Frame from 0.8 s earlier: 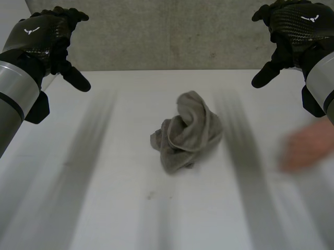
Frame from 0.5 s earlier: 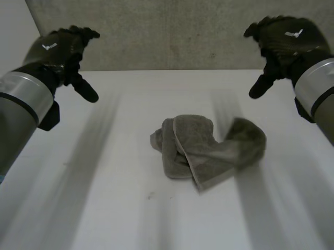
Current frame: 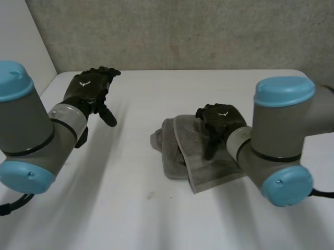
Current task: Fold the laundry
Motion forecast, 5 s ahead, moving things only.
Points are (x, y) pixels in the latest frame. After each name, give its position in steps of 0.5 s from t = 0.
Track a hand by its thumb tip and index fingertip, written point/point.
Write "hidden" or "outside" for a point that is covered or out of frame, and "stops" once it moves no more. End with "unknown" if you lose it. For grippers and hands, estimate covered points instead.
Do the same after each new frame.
gray towel: (202, 149) (195, 133) (189, 138) (187, 112) (128, 127) (142, 168) (142, 162) (147, 145) (163, 129) (174, 116) (175, 119)
left robot hand: (113, 124)/(120, 73) (119, 131)/(126, 81) (158, 139)/(168, 92) (148, 97)/(154, 77) (117, 147)/(124, 124) (114, 154)/(123, 101) (113, 146)/(122, 121) (103, 94)/(111, 85) (123, 114)/(130, 92) (139, 133)/(144, 104) (93, 89)/(99, 80)
right robot hand: (208, 157)/(197, 115) (207, 95)/(202, 82) (197, 98)/(184, 79) (205, 79)/(191, 59) (194, 113)/(183, 100) (200, 144)/(187, 131) (198, 122)/(184, 107) (200, 81)/(184, 66) (200, 58)/(183, 39) (201, 41)/(183, 17) (211, 72)/(196, 55)

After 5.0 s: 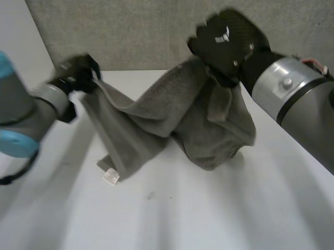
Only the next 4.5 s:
gray towel: (175, 119) (158, 155) (164, 144) (170, 133) (176, 122) (175, 123) stops
left robot hand: (93, 89)/(99, 80) (83, 153)/(91, 145) (88, 149)/(96, 139) (93, 144)/(100, 134) (98, 140)/(104, 128) (92, 134)/(99, 121) (87, 128)/(93, 115) (85, 126)/(90, 113) (85, 128)/(91, 115) (85, 130)/(91, 117)
right robot hand: (211, 72)/(196, 55) (219, 158)/(206, 147) (227, 156)/(217, 136) (236, 154)/(228, 124) (244, 152)/(240, 113) (238, 152)/(237, 116) (232, 151)/(234, 119) (228, 152)/(232, 121) (227, 152)/(230, 122) (225, 153)/(228, 123)

